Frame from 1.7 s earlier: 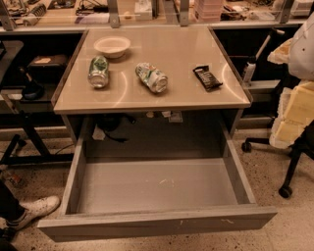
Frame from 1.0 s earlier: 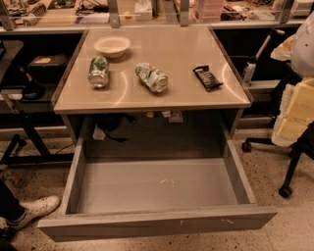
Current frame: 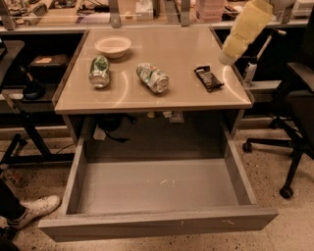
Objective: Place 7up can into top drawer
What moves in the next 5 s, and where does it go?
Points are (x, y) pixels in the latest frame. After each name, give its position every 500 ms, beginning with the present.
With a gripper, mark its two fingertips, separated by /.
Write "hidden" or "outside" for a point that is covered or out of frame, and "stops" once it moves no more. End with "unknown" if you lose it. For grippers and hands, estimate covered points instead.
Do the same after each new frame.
robot gripper with yellow fingers: (225, 61)/(250, 14) (224, 52)/(251, 6) (215, 47)/(243, 5) (196, 44)/(225, 9) (176, 46)/(206, 18) (160, 51)/(190, 28) (152, 56)/(182, 36) (147, 62)/(180, 44) (141, 72)/(179, 58) (136, 80)/(178, 68) (136, 82)/(175, 71)

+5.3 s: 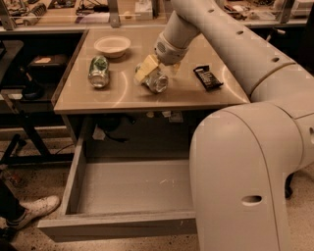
white and green 7up can: (152, 77) (151, 78) (152, 77) (157, 80) (162, 83) (166, 88) (166, 98) (170, 113) (169, 129) (165, 144) (162, 160)
robot gripper with yellow fingers: (137, 82)/(173, 73) (145, 84)/(165, 76) (146, 84)/(164, 75) (151, 87)/(170, 78) (156, 90)/(176, 80) (159, 95)/(180, 85) (159, 105)/(182, 95) (163, 122)/(186, 110) (161, 137)/(184, 126) (158, 152)/(180, 142) (154, 167)/(175, 157)

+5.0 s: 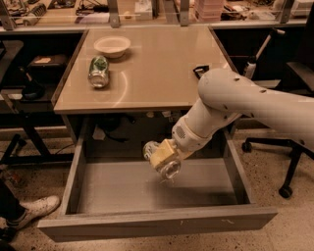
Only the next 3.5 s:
white and green 7up can: (162, 160) (160, 162) (152, 167) (146, 172) (144, 179) (144, 179) (147, 179) (149, 180)
robot gripper with yellow fingers: (154, 167)/(175, 157) (152, 169)/(173, 160) (145, 174)/(166, 165) (138, 179)/(159, 171) (135, 185)/(156, 178) (136, 185)/(157, 178) (138, 185)/(158, 178) (139, 185)/(160, 178)

